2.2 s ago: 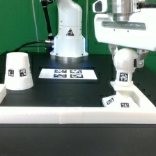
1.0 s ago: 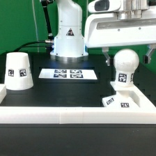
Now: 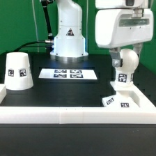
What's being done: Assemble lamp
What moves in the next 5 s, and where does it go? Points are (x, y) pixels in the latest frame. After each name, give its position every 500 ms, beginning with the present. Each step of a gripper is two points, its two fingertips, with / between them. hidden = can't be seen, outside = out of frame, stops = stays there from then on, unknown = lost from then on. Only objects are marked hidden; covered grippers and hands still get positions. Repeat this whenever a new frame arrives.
gripper: (119, 66)/(133, 61) (131, 67)/(130, 62) (132, 67)/(122, 62) (130, 67)/(122, 63) (125, 67)/(127, 63) (120, 66)/(132, 64) (116, 66)/(135, 64) (112, 65)/(137, 65) (113, 64)/(137, 66) (116, 63)/(136, 66) (120, 63)/(135, 67)

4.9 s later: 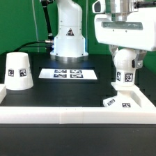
gripper: (119, 63)/(135, 67) (117, 63)/(140, 67) (113, 66)/(142, 66) (115, 62)/(145, 60) (100, 64)/(128, 62) (96, 65)/(123, 63) (69, 65)/(94, 64) (56, 65)/(82, 64) (28, 57)/(53, 57) (27, 55)/(52, 55) (23, 52)/(47, 52)

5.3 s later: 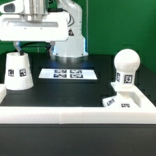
white light bulb: (127, 67) (127, 67) (127, 67) (127, 67) (127, 67) (127, 67) (127, 67) (127, 67) (127, 67) (126, 67) (123, 67)
white lamp base: (122, 99) (122, 99) (122, 99) (122, 99) (122, 99) (122, 99) (122, 99) (122, 99) (122, 99) (122, 99) (119, 100)
white lamp shade: (18, 72) (18, 72) (24, 72) (47, 61) (69, 51) (81, 46) (89, 42) (110, 28) (123, 26) (125, 37) (124, 55)
gripper: (23, 56)/(46, 56) (21, 60)/(44, 60) (32, 61)/(36, 61) (49, 57)/(50, 57) (81, 42)/(83, 42) (91, 36)/(93, 36) (103, 29)/(104, 29) (124, 9)/(126, 9) (139, 14)/(141, 14) (139, 21)/(141, 21) (137, 38)/(139, 38)

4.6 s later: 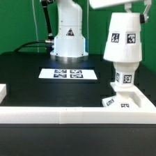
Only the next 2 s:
white light bulb: (126, 67) (122, 67) (120, 68) (116, 68) (116, 68)
white lamp base: (122, 99) (118, 100) (116, 100) (112, 100) (113, 100)
white lamp shade: (124, 39) (124, 58) (121, 65) (116, 68) (116, 71)
gripper: (138, 22)/(140, 22) (137, 42)/(140, 41) (138, 51)/(140, 51) (131, 50)/(152, 47) (133, 46)/outside

